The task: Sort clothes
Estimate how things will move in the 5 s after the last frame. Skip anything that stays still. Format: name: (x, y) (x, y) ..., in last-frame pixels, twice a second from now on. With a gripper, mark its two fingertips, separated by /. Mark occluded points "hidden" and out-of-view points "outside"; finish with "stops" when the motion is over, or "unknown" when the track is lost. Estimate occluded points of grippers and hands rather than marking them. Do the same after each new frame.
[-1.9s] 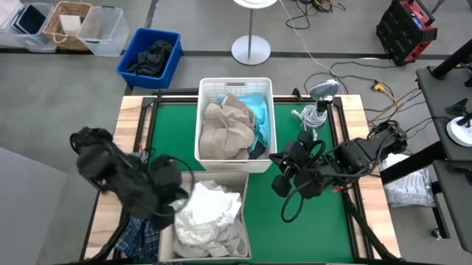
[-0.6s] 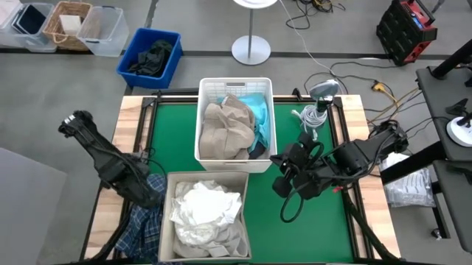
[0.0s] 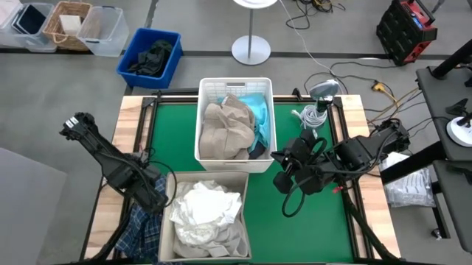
blue plaid shirt: (143, 223) (143, 223) (143, 223) (144, 223) (144, 223) (144, 223) (143, 224) (143, 225) (144, 226) (149, 226) (154, 227)
robot's left gripper: (141, 193)/(151, 201) (144, 193)/(157, 202) (134, 194)/(141, 208) (141, 198)/(147, 212) (148, 199)/(154, 208) (151, 208)/(151, 208) (143, 204)/(143, 204) (148, 209)/(148, 209) (148, 220)/(148, 220) (155, 214)/(155, 214) (162, 203)/(162, 203)
robot's right gripper: (272, 154)/(272, 153) (272, 154)/(272, 153) (271, 152)/(271, 152) (271, 152)/(271, 152) (272, 146)/(272, 146) (268, 103)/(268, 103) (250, 73)/(250, 73) (224, 75)/(225, 75) (217, 90)/(217, 90) (210, 134)/(210, 134) (197, 178)/(193, 168)

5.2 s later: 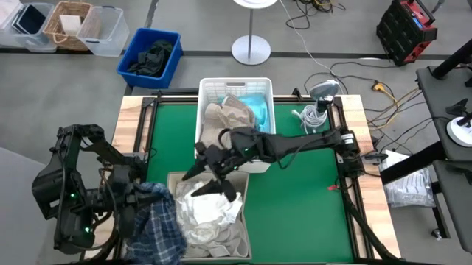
blue plaid shirt: (156, 227) (159, 219) (159, 213) (161, 203) (165, 185) (181, 140) (197, 113) (211, 104) (217, 104) stops
robot's left gripper: (163, 194)/(163, 194) (172, 176)/(172, 176) (177, 167)/(177, 167) (166, 186)/(168, 195) (153, 194)/(153, 203) (150, 200)/(150, 210) (166, 183)/(168, 194) (174, 136)/(180, 149) (167, 118)/(179, 135) (179, 126)/(190, 139) (188, 122)/(198, 133)
robot's right gripper: (191, 192)/(183, 178) (172, 207)/(162, 189) (166, 196)/(163, 190) (167, 191)/(167, 191) (172, 140)/(172, 139) (197, 71)/(198, 71) (226, 38)/(226, 37) (245, 38)/(246, 38) (252, 41)/(253, 41) stops

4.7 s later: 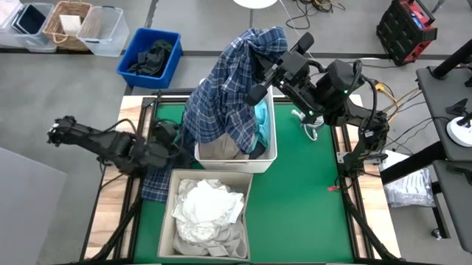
blue plaid shirt: (218, 104) (216, 106) (214, 109) (209, 121) (199, 127) (188, 129) (200, 113) (218, 94) (233, 63) (235, 94) (234, 104)
robot's left gripper: (185, 125)/(196, 138) (190, 124)/(196, 130) (193, 114)/(193, 114) (197, 97)/(197, 97) (206, 96)/(206, 96) (214, 97)/(214, 97) (210, 97)/(212, 100) (188, 93)/(193, 102) (186, 95)/(191, 104) (173, 90)/(178, 98) (179, 93)/(184, 102)
robot's right gripper: (250, 42)/(250, 42) (248, 44)/(249, 44) (240, 62)/(240, 62) (215, 100)/(215, 99) (205, 123)/(207, 107) (191, 125)/(192, 111) (193, 112)/(194, 111) (222, 79)/(222, 79) (246, 50)/(246, 50) (248, 64)/(248, 64) (237, 110)/(237, 110)

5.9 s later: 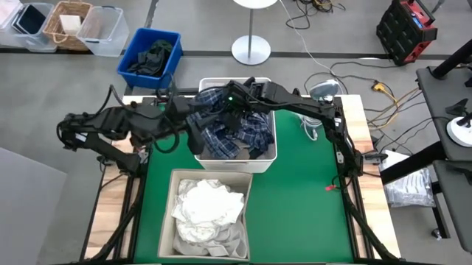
robot's left gripper: (212, 105)/(217, 115) (215, 95)/(221, 105) (219, 74)/(225, 89) (229, 78)/(236, 92) (204, 86)/(212, 99) (194, 112)/(200, 124) (187, 107)/(193, 119) (186, 105)/(192, 117) (187, 105)/(193, 117) (172, 108)/(176, 118) (185, 149)/(181, 163)
robot's right gripper: (234, 106)/(235, 106) (233, 100)/(233, 99) (233, 98)/(234, 98) (232, 98)/(233, 98) (233, 97)/(233, 96) (233, 96)/(233, 96) (233, 95)/(233, 94) (232, 93)/(232, 93) (232, 93)/(233, 93) (234, 90)/(235, 89) (247, 82)/(248, 82)

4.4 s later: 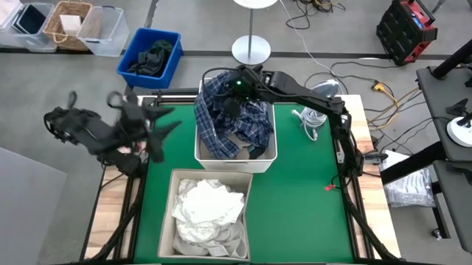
blue plaid shirt: (232, 117) (233, 114) (234, 114) (234, 116) (234, 119) (235, 121) stops
robot's left gripper: (177, 109)/(183, 120) (182, 143)/(179, 157) (169, 155)/(163, 169) (169, 154)/(163, 168) (163, 147)/(156, 162) (158, 143)/(152, 158) (155, 142)/(149, 156) (155, 142)/(148, 156) (179, 158)/(173, 172) (183, 150)/(179, 164) (163, 131)/(158, 145)
robot's right gripper: (233, 92)/(234, 91) (247, 83)/(247, 82) (243, 90)/(244, 90) (240, 109)/(241, 108) (248, 111)/(254, 102) (226, 86)/(231, 79) (222, 116)/(222, 116) (233, 122)/(233, 122) (228, 108)/(231, 104) (226, 102)/(227, 99) (232, 125)/(232, 125)

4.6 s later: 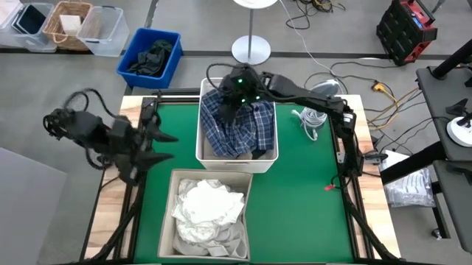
robot's left gripper: (178, 144)/(174, 157) (162, 130)/(157, 144) (161, 128)/(157, 143) (166, 141)/(162, 155) (164, 132)/(159, 146) (182, 129)/(178, 141) (160, 133)/(155, 145) (159, 139)/(153, 149) (161, 152)/(155, 162) (175, 157)/(171, 167) (181, 160)/(178, 169)
robot's right gripper: (218, 100)/(219, 100) (233, 126)/(233, 126) (233, 116)/(233, 115) (239, 151)/(239, 149) (239, 141)/(239, 140) (253, 133)/(253, 133) (282, 129)/(282, 129) (305, 129)/(305, 129) (318, 138)/(318, 138) (314, 155)/(314, 155) (316, 165)/(316, 165)

